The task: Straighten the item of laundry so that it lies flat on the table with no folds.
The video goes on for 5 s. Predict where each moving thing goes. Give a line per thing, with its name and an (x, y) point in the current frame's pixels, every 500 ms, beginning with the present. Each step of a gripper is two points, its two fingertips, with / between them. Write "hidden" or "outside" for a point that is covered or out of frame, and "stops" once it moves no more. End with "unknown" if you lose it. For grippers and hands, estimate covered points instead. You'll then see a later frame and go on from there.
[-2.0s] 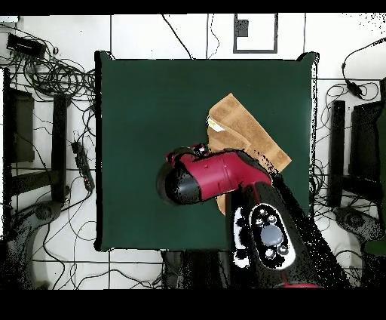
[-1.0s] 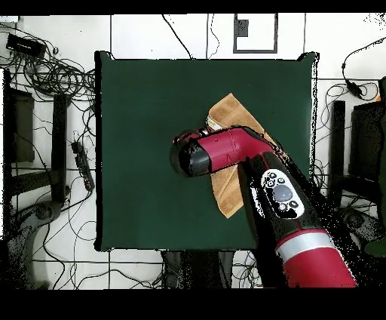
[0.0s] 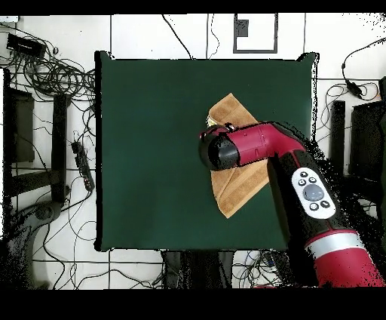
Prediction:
gripper: (214, 131)/(226, 127) (225, 131)/(236, 128) (224, 138)/(235, 132) (226, 140)/(236, 134) (232, 138)/(242, 132) (237, 140)/(247, 134) (237, 140)/(247, 134) (237, 141)/(247, 135) (238, 142)/(247, 137) (242, 142)/(242, 142) (243, 142)/(243, 142)

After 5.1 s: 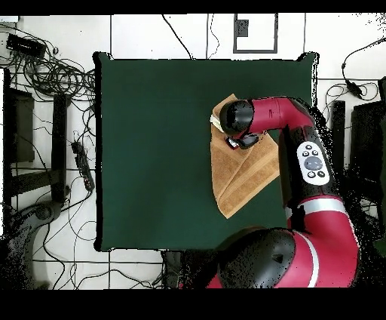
gripper: (243, 142)/(243, 142) (239, 146)/(248, 139) (239, 146)/(248, 139) (241, 144)/(244, 142) (242, 143)/(242, 143) (242, 143)/(242, 143) (241, 142)/(241, 142) (239, 142)/(239, 142) (235, 138)/(235, 138) (218, 133)/(218, 133) (206, 139)/(206, 139)

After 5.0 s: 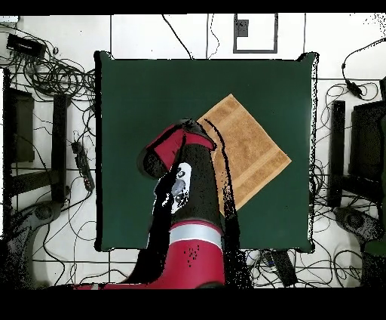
tan towel: (236, 155) (235, 155) (235, 156) (235, 158) (235, 161) (236, 162) (235, 162) (234, 159) (231, 155) (227, 152) (226, 152)
gripper: (206, 139)/(206, 139) (209, 150)/(209, 150) (200, 156)/(200, 156) (189, 159)/(189, 159) (191, 163)/(191, 163) (192, 163)/(192, 163) (191, 162)/(191, 162) (185, 153)/(185, 153) (178, 143)/(178, 143) (175, 140)/(176, 140) (168, 135)/(175, 130)

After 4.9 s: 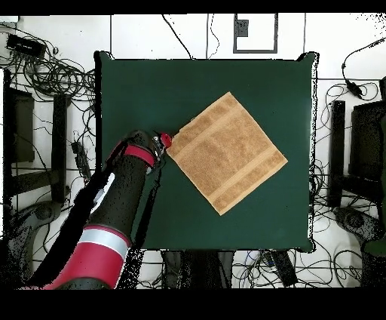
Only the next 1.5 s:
gripper: (169, 136)/(177, 132) (165, 132)/(173, 127) (161, 127)/(169, 123) (168, 118)/(178, 115)

